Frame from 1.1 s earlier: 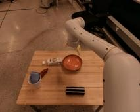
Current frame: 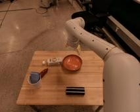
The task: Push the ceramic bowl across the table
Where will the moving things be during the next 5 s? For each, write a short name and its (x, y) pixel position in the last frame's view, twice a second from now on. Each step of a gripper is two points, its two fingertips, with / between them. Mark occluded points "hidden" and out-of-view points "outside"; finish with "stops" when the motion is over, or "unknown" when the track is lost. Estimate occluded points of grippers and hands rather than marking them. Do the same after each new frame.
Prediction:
red ceramic bowl: (72, 63) (72, 63) (72, 63) (72, 63) (72, 63) (72, 63) (74, 64) (79, 65) (85, 67) (90, 69) (93, 72)
robot's right gripper: (77, 55)/(64, 50) (77, 55)/(64, 50) (77, 55)/(64, 50) (77, 59)/(64, 53) (78, 62)/(66, 56) (78, 64)/(67, 59) (80, 67)/(69, 61) (85, 69)/(74, 63) (91, 72)/(80, 65) (96, 75)/(86, 67) (100, 76)/(90, 68)

